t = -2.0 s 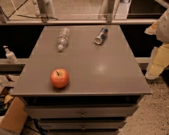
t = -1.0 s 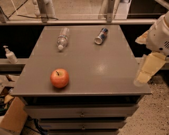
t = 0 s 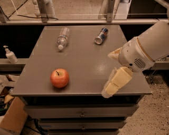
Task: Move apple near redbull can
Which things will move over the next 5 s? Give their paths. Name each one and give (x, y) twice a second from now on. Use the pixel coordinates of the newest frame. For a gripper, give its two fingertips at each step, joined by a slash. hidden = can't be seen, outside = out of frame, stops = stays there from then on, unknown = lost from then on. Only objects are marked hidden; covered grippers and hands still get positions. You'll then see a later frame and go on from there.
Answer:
red apple: (60, 78) (60, 78) (60, 78) (60, 78) (60, 78) (60, 78) (60, 78) (59, 79) (61, 77) (75, 67) (88, 59)
robot gripper: (105, 96)/(108, 55) (105, 96)/(110, 55) (96, 95)/(104, 55) (83, 92)/(94, 55) (72, 91)/(85, 57) (63, 92)/(77, 61) (54, 93)/(68, 64) (54, 87)/(64, 68) (56, 83)/(65, 68) (70, 74)/(79, 59) (82, 65)/(92, 51)

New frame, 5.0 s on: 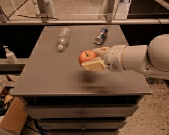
red apple: (88, 59) (92, 50) (97, 41) (104, 34) (109, 31) (113, 30) (112, 31) (113, 33) (113, 34) stops
robot gripper: (82, 65)/(92, 51) (87, 55)/(96, 43) (92, 45)/(101, 35) (98, 37)/(108, 28) (104, 34)/(113, 27) (107, 33)/(116, 26) (106, 33)/(116, 26) (107, 35)/(116, 28) (108, 36)/(116, 29) (108, 36)/(116, 30) (107, 38)/(117, 30)

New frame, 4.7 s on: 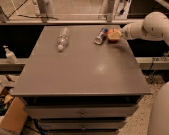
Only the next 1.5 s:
robot gripper: (108, 36)/(116, 30) (106, 38)/(117, 29) (104, 41)/(119, 28) (113, 41)/(131, 30)

